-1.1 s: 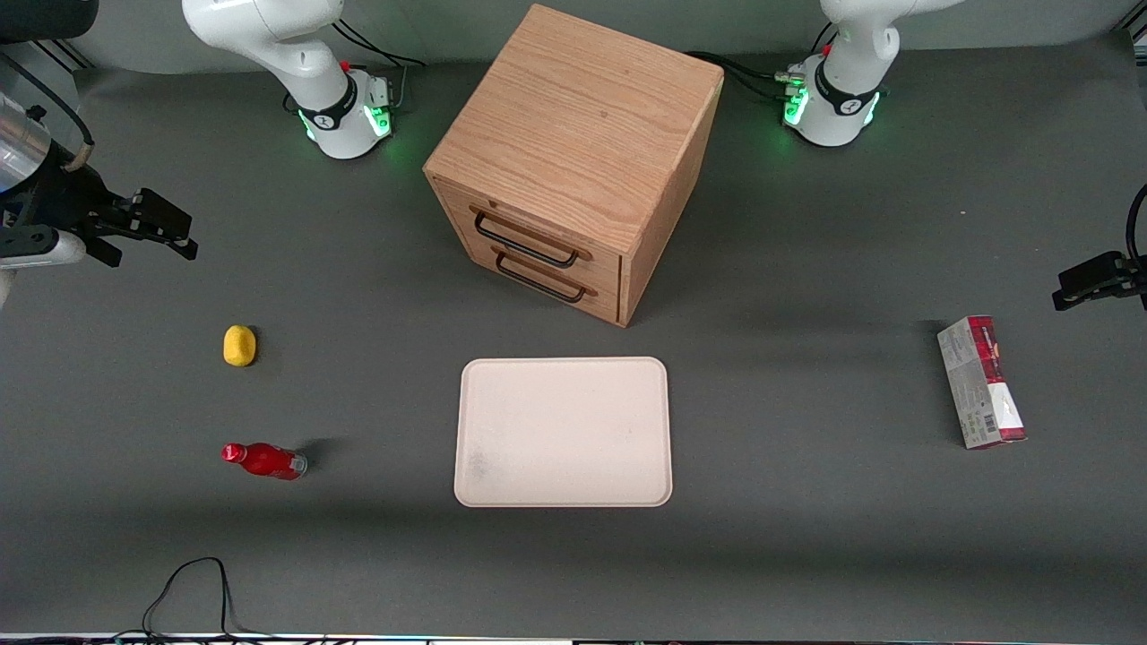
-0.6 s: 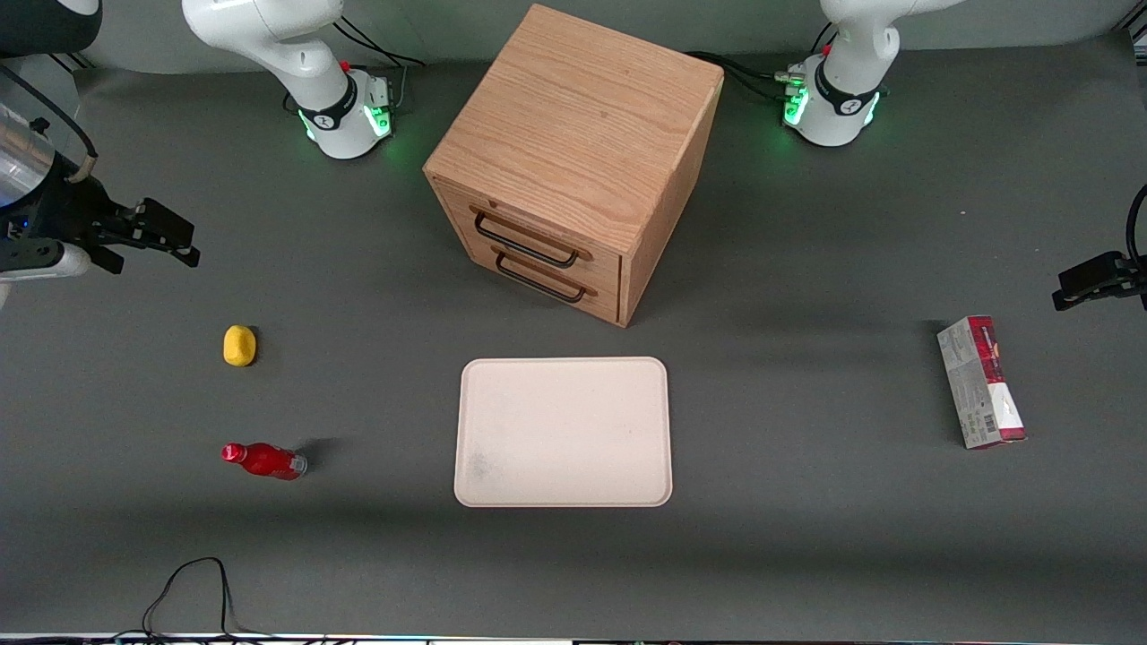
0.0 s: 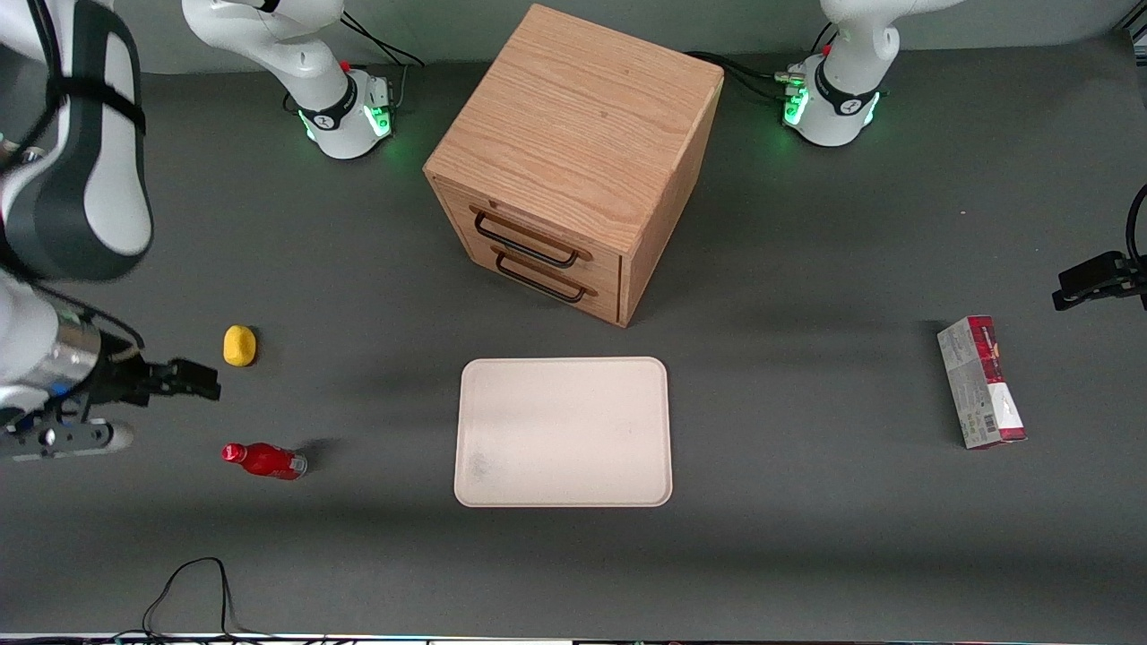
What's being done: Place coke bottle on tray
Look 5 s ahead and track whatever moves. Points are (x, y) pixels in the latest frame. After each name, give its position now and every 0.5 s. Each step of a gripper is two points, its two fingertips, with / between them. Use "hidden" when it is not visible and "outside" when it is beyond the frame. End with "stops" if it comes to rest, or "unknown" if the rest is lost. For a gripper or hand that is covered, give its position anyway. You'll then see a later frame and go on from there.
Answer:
red coke bottle: (267, 460) (267, 460) (267, 460) (267, 460) (270, 461) (257, 448) (299, 413) (435, 431) (481, 463) stops
gripper: (150, 400)/(216, 394) (180, 456)/(238, 449) (206, 458)/(260, 454) (224, 456)/(265, 453) (240, 457)/(258, 456) (210, 446)/(230, 442) (240, 405)/(263, 398) (418, 417)/(440, 410) (460, 460)/(478, 454) (451, 461)/(485, 451) (408, 465)/(468, 452)

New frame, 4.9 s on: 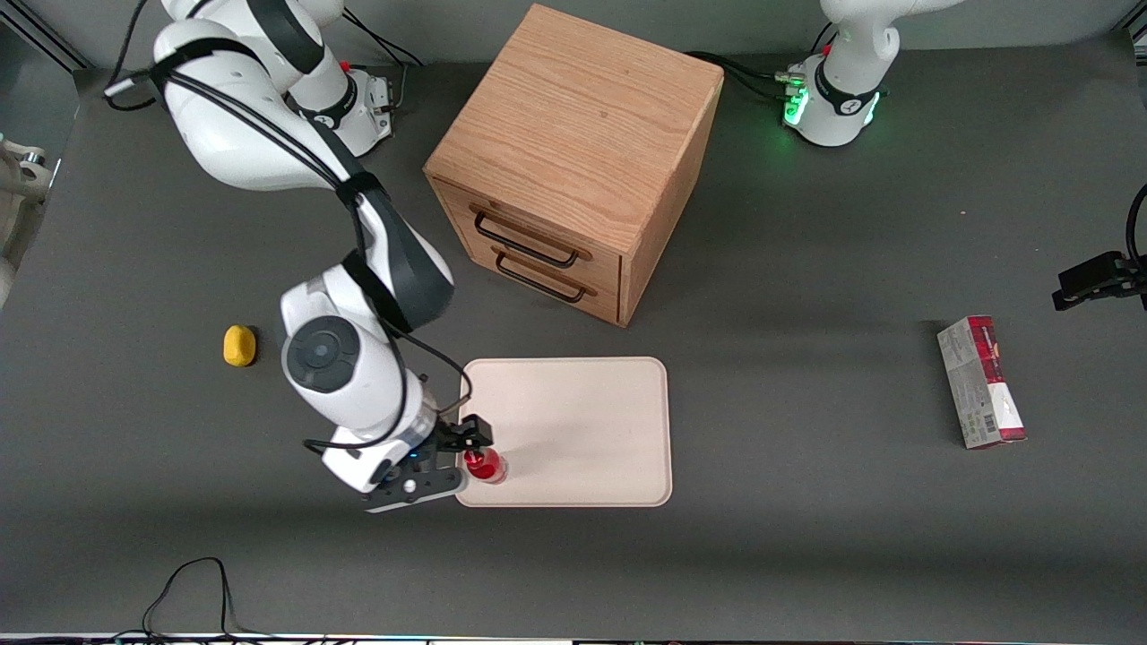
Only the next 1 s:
gripper: (423, 465)/(481, 451) (276, 413)/(340, 412) (158, 270)/(223, 268)

